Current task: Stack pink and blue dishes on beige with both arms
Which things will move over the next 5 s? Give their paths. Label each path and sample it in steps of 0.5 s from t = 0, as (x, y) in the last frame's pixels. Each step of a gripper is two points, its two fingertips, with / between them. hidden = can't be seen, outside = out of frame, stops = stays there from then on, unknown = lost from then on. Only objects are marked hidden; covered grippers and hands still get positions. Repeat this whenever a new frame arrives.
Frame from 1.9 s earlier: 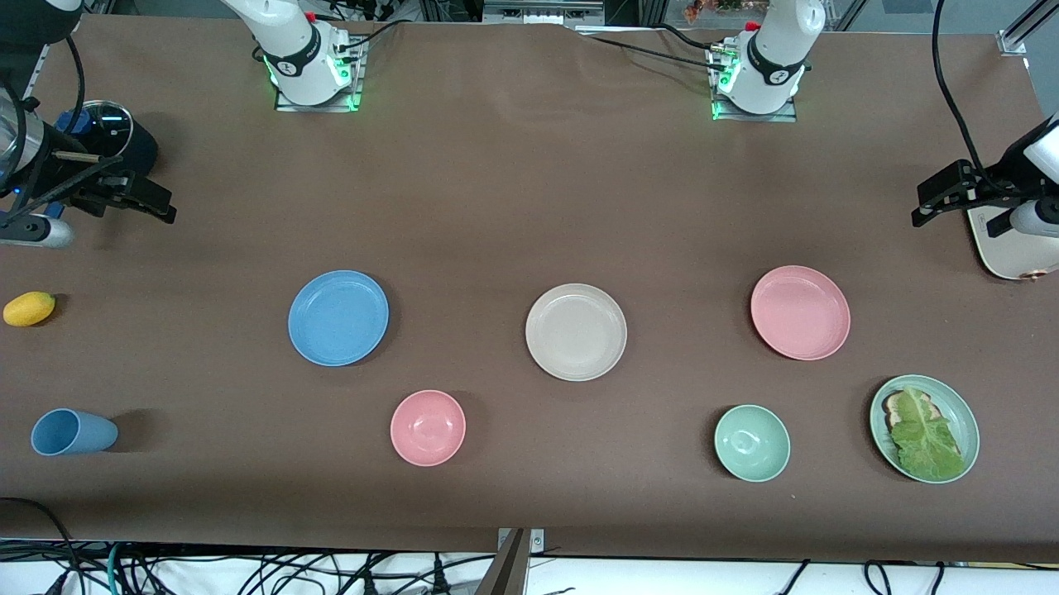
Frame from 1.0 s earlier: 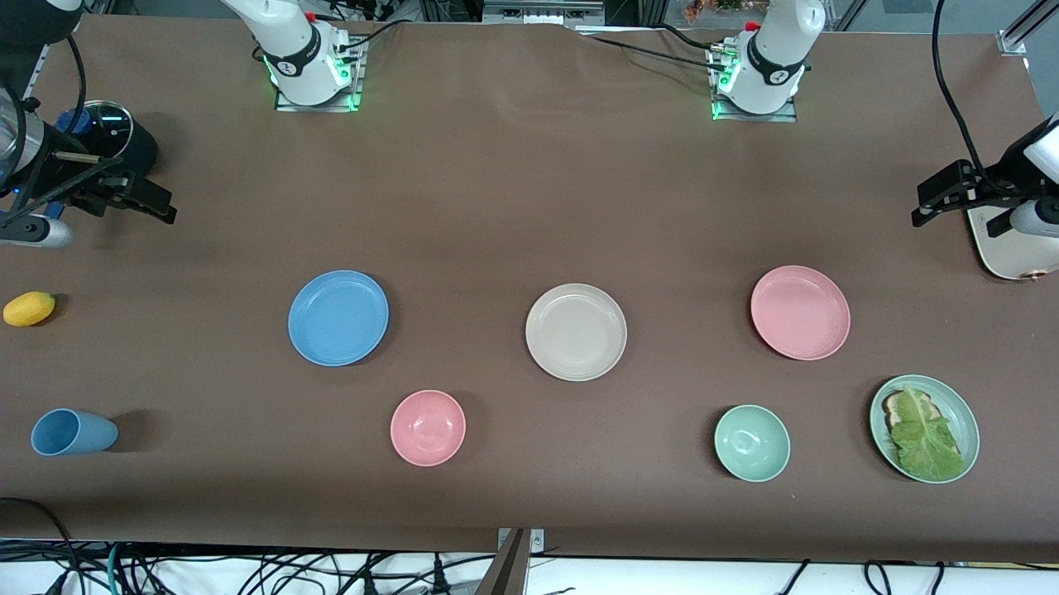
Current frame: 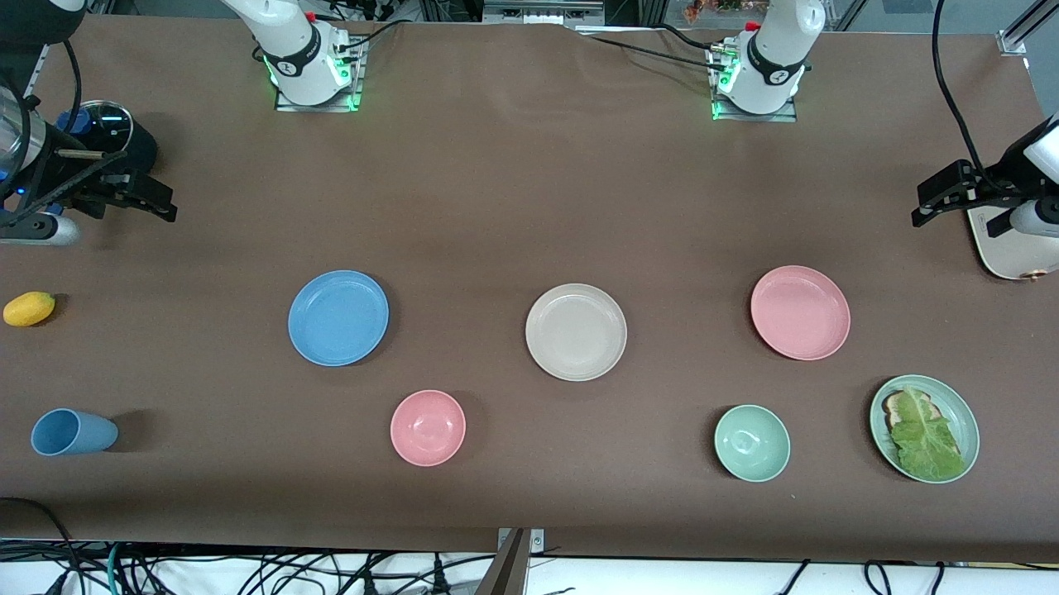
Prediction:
robot's left gripper: (916, 220)/(986, 230) (915, 220)/(985, 230) (915, 220)/(985, 230) (915, 220)/(985, 230) (913, 220)/(983, 230) (915, 236)/(985, 245) (874, 277)/(935, 285) (854, 311)/(905, 314) (837, 322)/(882, 323) (823, 313)/(861, 314) (829, 315)/(838, 316)
robot's right gripper: (106, 213)/(171, 216) (102, 216)/(168, 215) (101, 217)/(168, 216) (102, 217)/(169, 216) (102, 217)/(169, 216) (102, 217)/(169, 216) (102, 217)/(169, 216) (100, 221)/(167, 220) (89, 239)/(159, 238) (109, 259)/(175, 258) (161, 298)/(219, 296)

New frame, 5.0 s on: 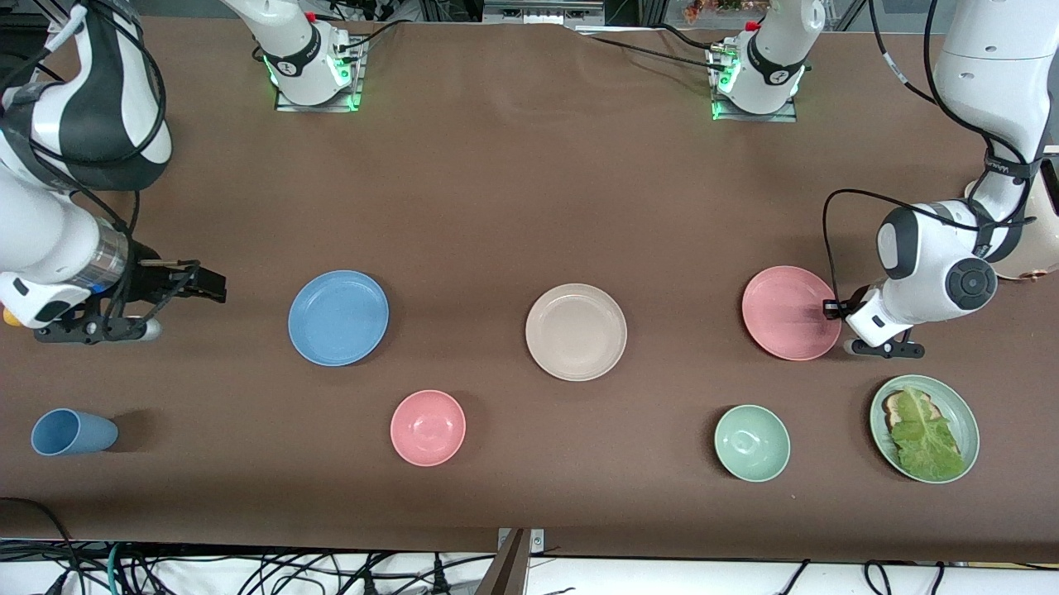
pink plate: (791, 312) (778, 316) (757, 314) (698, 314) (646, 324) (595, 334) (587, 336) (580, 332) stops
blue plate: (339, 317) (339, 317) (339, 317) (339, 317) (339, 317) (339, 317) (339, 316) (338, 320) (339, 325) (403, 319) (520, 313)
robot's left gripper: (830, 315)/(838, 316) (828, 314)/(830, 314) (817, 309)/(820, 309) (739, 303)/(742, 303) (641, 316)/(644, 316) (631, 323)/(634, 323) (636, 325)/(639, 325) (626, 329)/(657, 326) (673, 347)/(717, 337) (769, 345)/(813, 334) (841, 303)/(894, 298)
robot's right gripper: (163, 298)/(221, 297) (181, 301)/(237, 299) (214, 310)/(266, 307) (243, 328)/(291, 325) (268, 325)/(311, 322) (278, 320)/(314, 317) (288, 320)/(298, 319) (290, 322)/(292, 322) (272, 330)/(274, 330) (343, 320)/(345, 320) (471, 301)/(474, 301)

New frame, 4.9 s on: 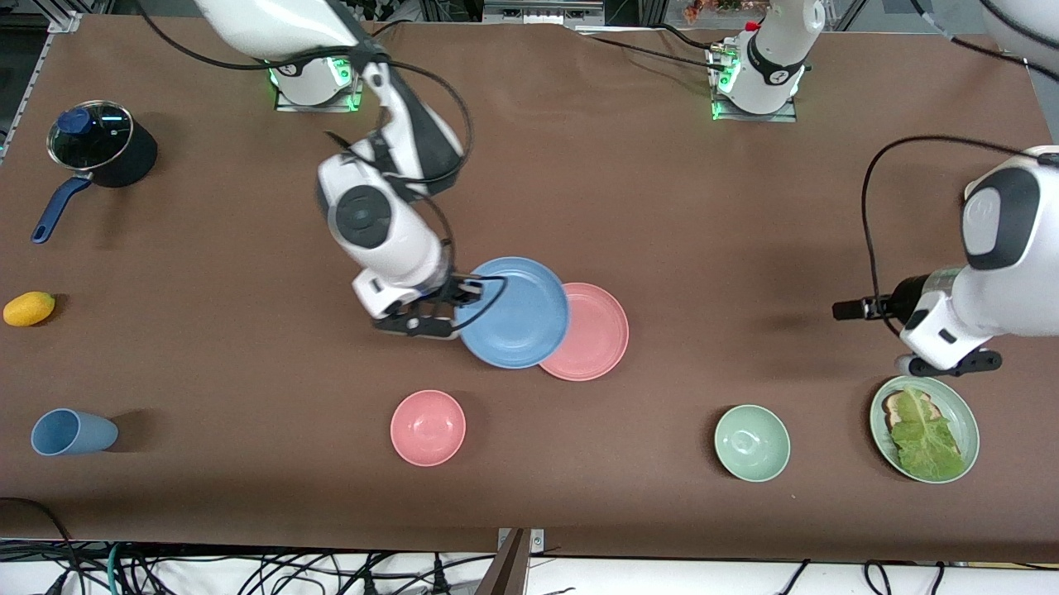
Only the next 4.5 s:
blue plate: (513, 312) (570, 314) (582, 318) (579, 324) stops
robot's left gripper: (836, 310)/(888, 305) (880, 240)/(944, 237) (910, 220)/(974, 216) (903, 222)/(967, 219) (905, 222)/(971, 219) (896, 235)/(959, 232) stops
robot's right gripper: (457, 303)/(459, 303) (537, 294)/(538, 295) (532, 303)/(534, 304) (526, 310)/(527, 310) (517, 309)/(537, 314) (448, 322)/(494, 332) (276, 326)/(331, 333) (189, 265)/(250, 269) (158, 218)/(219, 220) (153, 219)/(214, 221)

